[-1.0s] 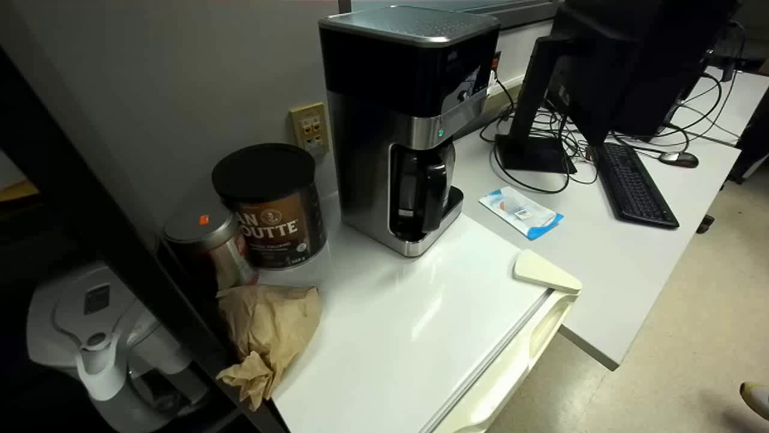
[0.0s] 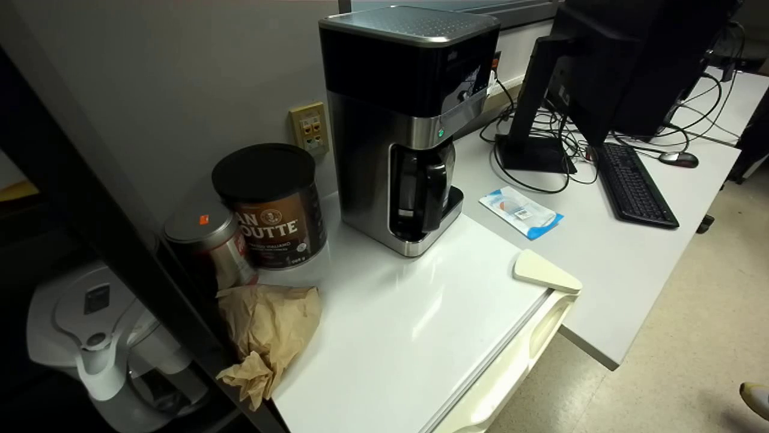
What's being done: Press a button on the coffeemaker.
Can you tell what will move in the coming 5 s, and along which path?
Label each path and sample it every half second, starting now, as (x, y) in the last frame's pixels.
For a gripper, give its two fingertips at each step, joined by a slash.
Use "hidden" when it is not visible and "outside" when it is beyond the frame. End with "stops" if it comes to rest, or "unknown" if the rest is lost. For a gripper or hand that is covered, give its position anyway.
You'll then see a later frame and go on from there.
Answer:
black robot gripper: outside outside outside outside (671, 46)/(675, 42) (582, 58)/(585, 55) (532, 76)/(535, 72) (502, 87)/(505, 83) (487, 94)/(490, 90) (505, 96)/(509, 92) (524, 97)/(527, 94)

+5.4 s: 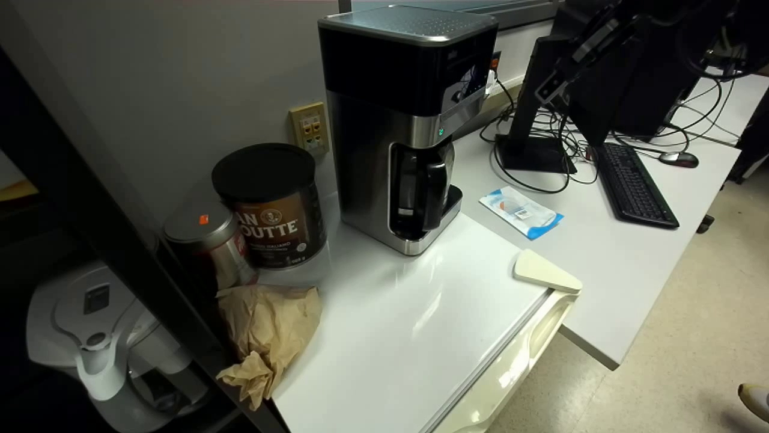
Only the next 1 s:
black robot gripper: (538, 99)/(542, 95) (589, 80)/(593, 76) (594, 78)/(597, 74)

